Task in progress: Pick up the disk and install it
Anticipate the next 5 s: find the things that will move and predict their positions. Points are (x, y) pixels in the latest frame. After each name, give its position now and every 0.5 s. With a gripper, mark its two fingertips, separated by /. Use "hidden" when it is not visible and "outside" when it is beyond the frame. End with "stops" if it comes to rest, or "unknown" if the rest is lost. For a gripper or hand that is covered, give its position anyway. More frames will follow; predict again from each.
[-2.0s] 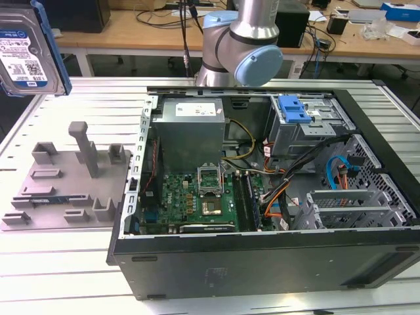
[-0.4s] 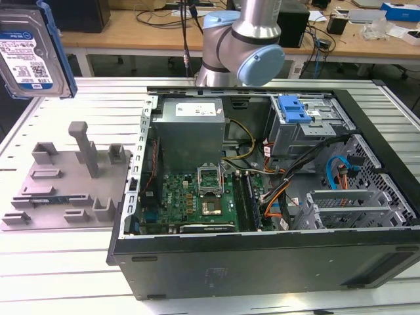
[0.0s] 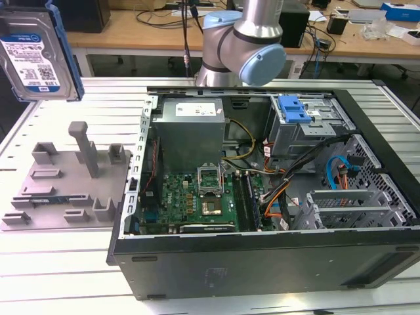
hard disk in blue caddy: (31, 56) (44, 60) (64, 66) (81, 70) (98, 74) (116, 77) (132, 80) (147, 83) (167, 87) (192, 93) (221, 100)
gripper: (8, 31)/(1, 39) (21, 35)/(13, 43) (42, 40)/(35, 49) (57, 43)/(51, 52) (74, 46)/(68, 55) (92, 48)/(88, 58) (110, 50)/(106, 61) (127, 53)/(124, 64) (147, 57)/(146, 68) (170, 61)/(170, 73) (200, 67)/(201, 79)

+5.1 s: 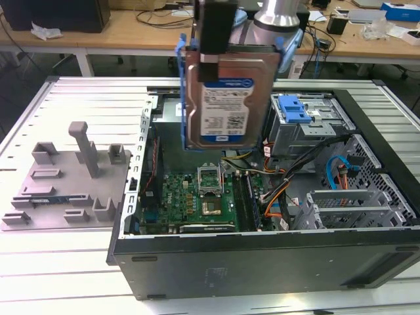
hard disk in blue caddy: (227, 101) (248, 107) (261, 110) (268, 112) (269, 112) (269, 112) (269, 113) (272, 117) stops
gripper: (205, 68)/(207, 80) (230, 73)/(233, 86) (246, 77)/(251, 91) (246, 77)/(251, 91) (246, 77)/(251, 91) (247, 77)/(251, 91) (247, 78)/(251, 92) (249, 82)/(254, 97) stops

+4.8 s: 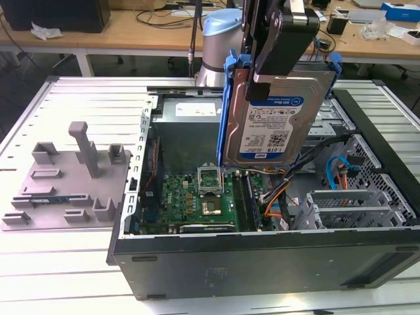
hard disk in blue caddy: (272, 119) (276, 119) (279, 120) (283, 121) (298, 124) (311, 127) (324, 131) (338, 134) (352, 136) (366, 139) (374, 141)
gripper: (250, 83)/(254, 98) (251, 83)/(256, 98) (258, 84)/(263, 99) (262, 85)/(267, 100) (278, 87)/(284, 102) (290, 89)/(296, 105) (309, 94)/(316, 110) (325, 97)/(334, 114) (339, 99)/(348, 116) (352, 101)/(363, 118) (365, 103)/(376, 120)

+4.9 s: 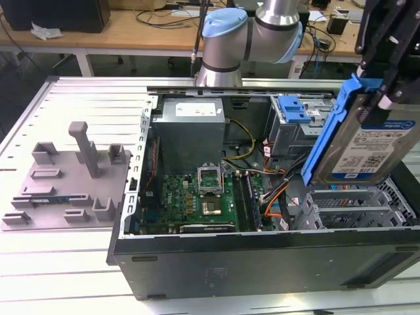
hard disk in blue caddy: (371, 140) (383, 143) (388, 145) (388, 145) (387, 147) (386, 149) (385, 151) (385, 152) (386, 154) (386, 156) (384, 157)
gripper: (362, 103)/(373, 119) (373, 105)/(385, 121) (376, 106)/(389, 123) (376, 107)/(388, 124) (376, 109)/(388, 125) (376, 110)/(388, 127) (374, 113)/(386, 130) (375, 116)/(387, 133) (375, 118)/(387, 134) (374, 119)/(386, 136) (373, 121)/(385, 138)

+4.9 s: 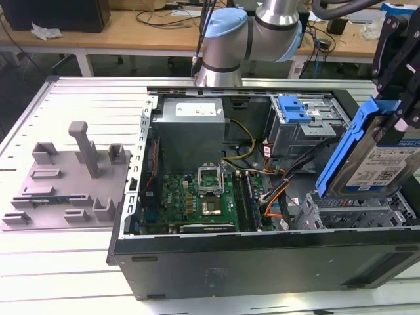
hard disk in blue caddy: (385, 157) (383, 159) (381, 161) (380, 163) (379, 164) (377, 167) (375, 170) (373, 173) (371, 176) (369, 179) (366, 182)
gripper: (373, 121)/(385, 138) (372, 123)/(383, 140) (370, 126)/(381, 143) (370, 128)/(381, 145) (369, 130)/(380, 147) (367, 133)/(378, 150) (366, 136)/(376, 153) (364, 140)/(374, 157) (362, 143)/(372, 160) (360, 146)/(370, 163) (358, 151)/(368, 168)

